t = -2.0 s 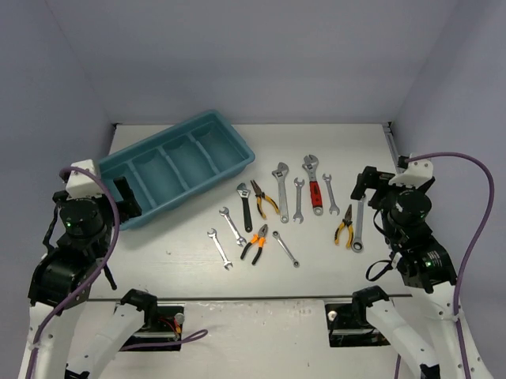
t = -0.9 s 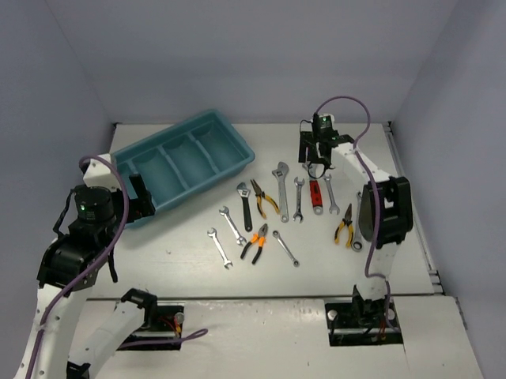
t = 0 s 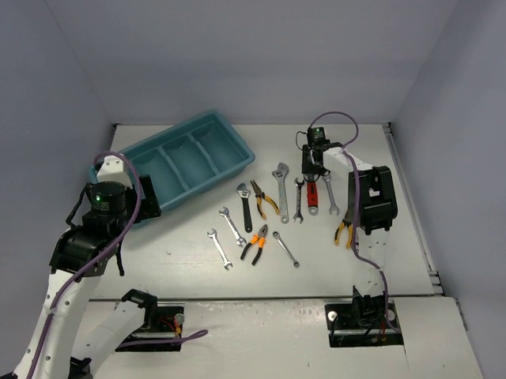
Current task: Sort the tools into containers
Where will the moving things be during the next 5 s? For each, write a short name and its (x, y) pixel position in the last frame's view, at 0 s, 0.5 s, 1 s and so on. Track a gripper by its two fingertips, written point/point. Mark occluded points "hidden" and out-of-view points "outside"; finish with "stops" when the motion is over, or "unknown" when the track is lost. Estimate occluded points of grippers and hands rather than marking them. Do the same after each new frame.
red-handled adjustable wrench: (311, 185) (312, 186) (312, 191) (306, 192) (292, 189) (281, 198) (278, 200) (274, 201) (269, 197) (212, 169) (171, 168)
robot's left gripper: (120, 203)/(154, 197) (134, 197)/(167, 192) (152, 185)/(181, 178) (178, 175)/(203, 167) (218, 170)/(242, 165) (241, 170)/(262, 166) (253, 173)/(271, 169) (263, 178)/(271, 176) (263, 173)/(267, 173) (202, 152)/(206, 151) (153, 153)/(157, 151)
robot's right gripper: (307, 173)/(314, 174) (309, 174)/(316, 174) (308, 175)/(315, 175) (299, 177)/(306, 176) (285, 176)/(291, 175) (273, 186)/(279, 184) (268, 187)/(274, 185) (264, 188)/(270, 186) (259, 186)/(272, 181) (263, 168)/(285, 156) (266, 174)/(289, 164)

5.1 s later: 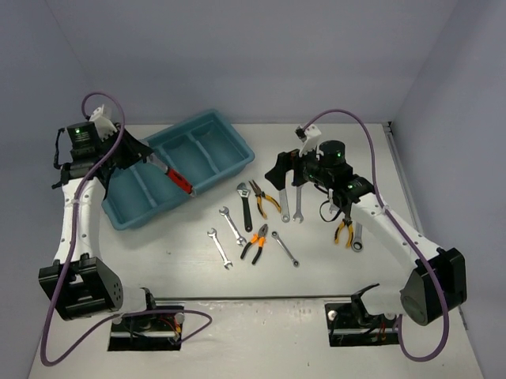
red-handled adjustable wrench: (166, 169) (150, 166) (156, 172) (162, 180) stops
silver adjustable wrench: (282, 191) (282, 191) (282, 191) (282, 191) (282, 191) (282, 191) (284, 194) (285, 198) (294, 215) (298, 224) (297, 227)
robot's left gripper: (147, 152)/(151, 150) (134, 150)/(137, 147) (144, 154)/(147, 152) (142, 163)/(155, 159) (130, 154)/(151, 145) (153, 174)/(179, 166) (156, 197)/(183, 189) (176, 193)/(203, 187) (205, 192)/(230, 186) (222, 194)/(246, 190) (223, 195)/(247, 190)
robot's right gripper: (266, 175)/(289, 165) (267, 184)/(289, 174) (270, 185)/(293, 176) (276, 185)/(302, 179) (280, 169)/(301, 167) (277, 177)/(295, 175) (276, 180)/(287, 179) (279, 183)/(286, 183) (286, 201)/(293, 200) (289, 209)/(295, 207) (287, 213)/(295, 210)

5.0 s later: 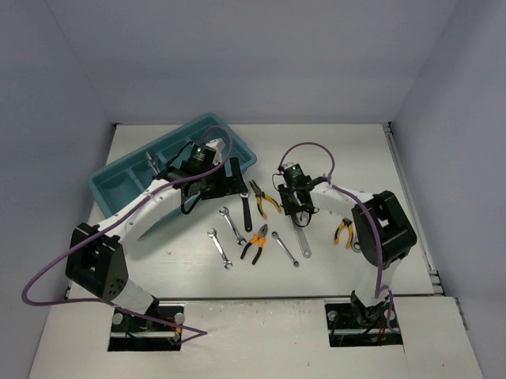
silver adjustable wrench: (297, 227) (297, 227) (293, 227) (293, 224) (288, 217) (281, 214) (276, 212) (248, 210) (199, 195) (146, 178) (150, 182)
robot's left gripper: (223, 194)/(247, 190) (222, 195)/(246, 190) (222, 195)/(246, 191) (226, 194)/(250, 189) (249, 190)/(270, 185) (259, 192)/(275, 188) (271, 192)/(274, 191) (242, 191)/(246, 189) (147, 148)/(150, 146) (138, 162)/(142, 160) (143, 173)/(147, 170)
robot's right gripper: (288, 212)/(295, 210) (286, 217)/(298, 214) (286, 215)/(291, 214) (290, 213)/(295, 212) (280, 207)/(285, 205) (272, 204)/(277, 201) (269, 202)/(273, 200) (258, 199)/(278, 190) (259, 195)/(280, 186) (260, 200)/(280, 191) (260, 206)/(280, 198)

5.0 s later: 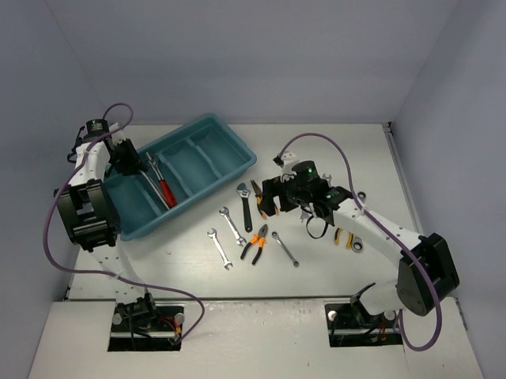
black-handled adjustable wrench: (246, 207) (246, 207) (246, 207) (246, 207) (246, 207) (246, 207) (247, 207) (249, 207) (250, 203) (224, 185) (194, 175)
yellow long-nose pliers: (263, 199) (263, 199) (263, 199) (266, 198) (284, 197) (289, 196) stops
robot's left gripper: (143, 173)/(147, 170) (127, 167)/(146, 156) (151, 178)/(175, 170) (180, 195)/(205, 192) (215, 197)/(239, 195) (234, 201)/(255, 200) (241, 204)/(252, 203) (246, 203)/(251, 203) (249, 199)/(254, 199) (243, 185)/(248, 185) (170, 168)/(175, 166)
robot's right gripper: (260, 206)/(280, 198) (255, 200)/(274, 195) (244, 201)/(259, 198) (257, 204)/(263, 203) (278, 196)/(282, 196) (284, 183)/(304, 183) (294, 195)/(314, 195) (295, 194)/(316, 194) stops

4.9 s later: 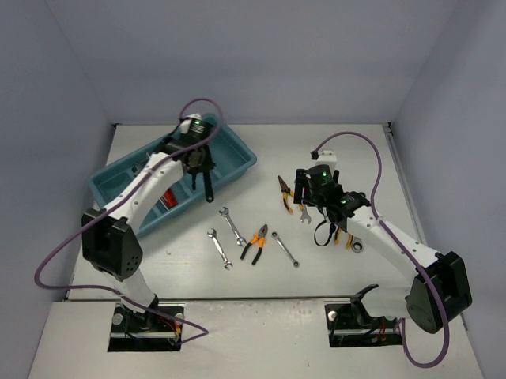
black-handled adjustable wrench: (206, 173) (158, 181) (152, 189) stops
yellow and black pliers: (345, 227) (345, 227) (345, 227) (345, 227) (345, 227) (345, 227) (345, 227) (345, 227) (345, 227) (326, 217) (318, 215)
large ring wrench: (359, 222) (359, 222) (359, 222) (359, 222) (359, 222) (359, 222) (359, 222) (360, 222) (358, 221) (339, 208) (328, 207)
silver open-end wrench: hidden hidden hidden hidden (330, 194) (330, 194) (330, 194) (330, 194) (330, 194) (324, 190) (320, 189)
robot's left gripper: (202, 168)/(207, 167) (151, 176)/(156, 174) (139, 183)/(160, 173) (152, 179)/(176, 170) (165, 195)/(190, 190) (166, 196)/(191, 192) (172, 197)/(197, 194) (173, 197)/(197, 195) (174, 198)/(199, 196) (175, 199)/(199, 197) (188, 195)/(212, 193)
robot's right gripper: (299, 191)/(319, 192) (299, 191)/(319, 192) (297, 193)/(319, 193) (309, 192)/(329, 194) (350, 198)/(366, 206) (353, 208)/(365, 214) (356, 207)/(368, 214) (358, 219)/(369, 225) (355, 215)/(363, 219) (335, 201)/(340, 203) (328, 202)/(333, 203)

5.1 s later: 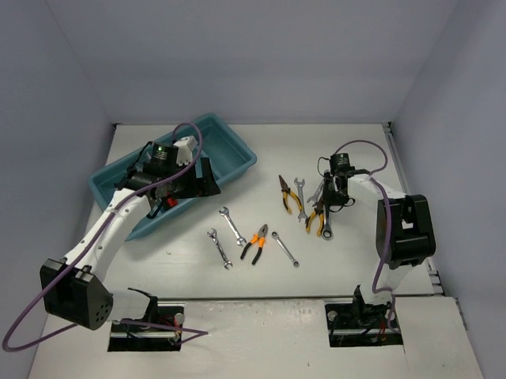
large ring wrench: (327, 208) (311, 208) (285, 211) (274, 209) (271, 209) (259, 197) (210, 165) (187, 159) (189, 171) (189, 171) hidden
robot's left gripper: (197, 193)/(219, 191) (220, 187)/(240, 184) (250, 193)/(269, 193) (257, 192)/(271, 191) (268, 191)/(271, 190) (257, 179)/(259, 179) (191, 141)/(194, 140) (178, 146)/(181, 145) (174, 159)/(189, 151) (181, 148)/(202, 143) (176, 197)/(199, 196)
robot's right gripper: (325, 203)/(330, 204) (308, 202)/(313, 202) (281, 207)/(286, 205) (269, 205)/(273, 203) (266, 206)/(271, 204) (259, 196)/(278, 188) (265, 185)/(286, 176) (269, 200)/(290, 192) (277, 213)/(298, 207) (277, 235)/(289, 231) (267, 249)/(277, 244)

